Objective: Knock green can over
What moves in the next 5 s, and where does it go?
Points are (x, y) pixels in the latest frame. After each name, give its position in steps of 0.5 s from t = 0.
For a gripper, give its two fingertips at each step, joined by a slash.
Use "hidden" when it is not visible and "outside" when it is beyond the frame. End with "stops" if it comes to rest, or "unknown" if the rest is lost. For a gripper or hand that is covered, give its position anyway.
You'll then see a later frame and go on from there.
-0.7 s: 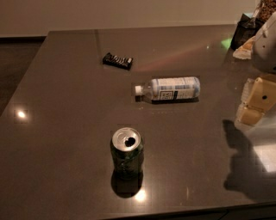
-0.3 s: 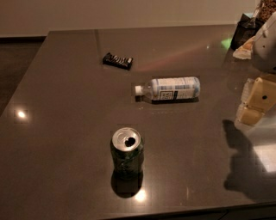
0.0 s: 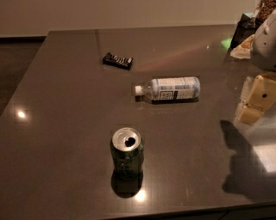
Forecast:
green soda can: (127, 154) (127, 154) (127, 154) (127, 154) (127, 154) (127, 154) (127, 154) (127, 153) (125, 152) (128, 142) (135, 125)
robot gripper: (241, 126)/(232, 54) (232, 136)/(217, 56) (203, 153)/(190, 70) (173, 169)/(163, 86) (160, 177)/(151, 95) (147, 185)/(139, 105) (137, 187)/(130, 115) (130, 182)/(124, 126) (125, 171)/(122, 139) (128, 161)/(125, 131) (136, 142)/(133, 114)

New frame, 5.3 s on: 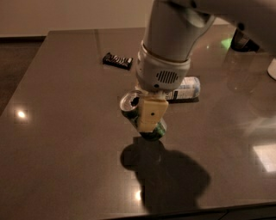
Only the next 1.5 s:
green soda can: (143, 116) (148, 116) (149, 119) (148, 121)
robot gripper: (145, 131)/(142, 106) (149, 130)/(147, 107) (150, 132)/(148, 110) (148, 136)/(147, 114)

